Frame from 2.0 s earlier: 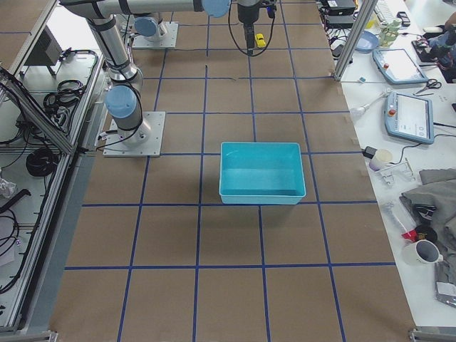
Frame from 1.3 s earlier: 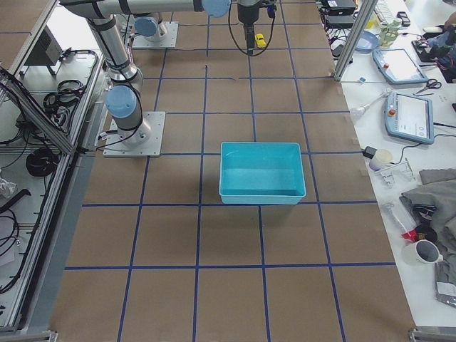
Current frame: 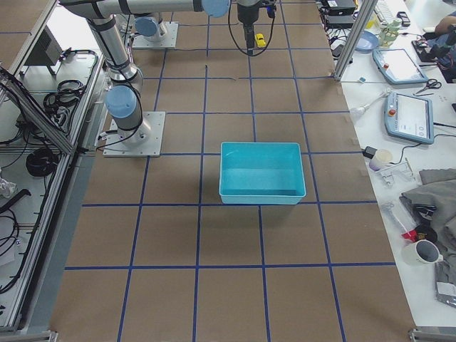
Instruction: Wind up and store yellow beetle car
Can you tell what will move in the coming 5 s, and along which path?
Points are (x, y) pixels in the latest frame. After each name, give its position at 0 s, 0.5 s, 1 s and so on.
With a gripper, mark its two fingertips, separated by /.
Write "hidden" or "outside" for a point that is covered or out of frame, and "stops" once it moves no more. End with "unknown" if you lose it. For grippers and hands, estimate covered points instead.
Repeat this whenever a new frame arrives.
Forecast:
right gripper (far arm): outside outside outside outside outside outside (254, 25)/(270, 26) (254, 27)/(270, 28) (254, 31)/(269, 32) (254, 35)/(268, 35) (254, 37)/(267, 37)

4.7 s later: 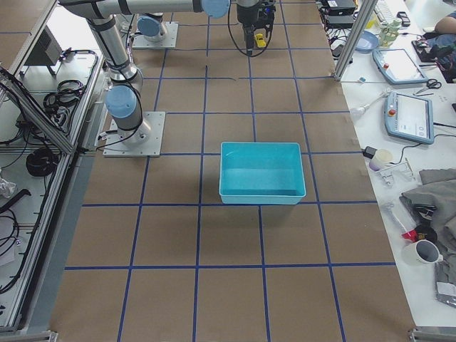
yellow beetle toy car: (260, 41) (260, 40) (261, 40) (260, 38) (260, 35) (259, 32) (258, 28) (257, 26) (258, 30) (259, 40) (261, 49)
right gripper (far arm): (254, 36)/(267, 37) (255, 37)/(266, 38) (256, 38)/(265, 38) (256, 36)/(265, 36) (256, 33)/(264, 33) (256, 30)/(264, 30) (255, 27)/(262, 27) (254, 25)/(262, 25) (253, 23)/(262, 23) (251, 21)/(263, 22) (249, 19)/(264, 20)

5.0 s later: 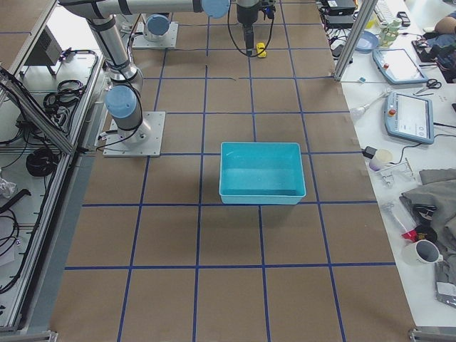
yellow beetle toy car: (261, 50) (267, 79) (272, 108) (278, 137) stops
left gripper (near arm): (249, 47)/(249, 56) (249, 47)/(249, 56) (249, 47)/(249, 56) (249, 47)/(249, 56) (253, 60)/(260, 69) (258, 73)/(271, 83) (263, 88)/(282, 96) (268, 105)/(290, 108) (272, 122)/(294, 122) (272, 130)/(292, 129) (272, 135)/(289, 134)

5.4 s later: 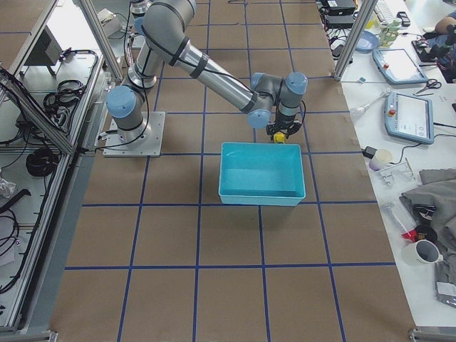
yellow beetle toy car: (279, 139) (281, 138) (281, 140) (281, 145) (281, 150) (276, 158) (268, 167) (262, 171) (257, 176) (253, 179) (253, 179)
left gripper (near arm): (272, 139)/(287, 138) (275, 137)/(287, 137) (276, 138)/(287, 138) (276, 142)/(287, 142) (276, 145)/(288, 145) (271, 153)/(282, 153) (262, 160)/(275, 160) (255, 164)/(271, 164) (248, 167)/(268, 167) (243, 160)/(267, 161) (242, 133)/(269, 137)

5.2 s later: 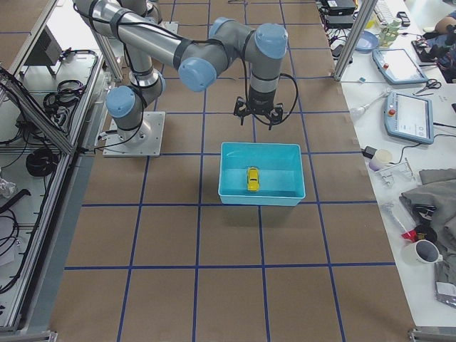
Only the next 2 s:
left gripper (near arm): (242, 125)/(270, 130) (240, 89)/(265, 97) (241, 61)/(260, 72) (249, 50)/(258, 60) (254, 43)/(256, 52)

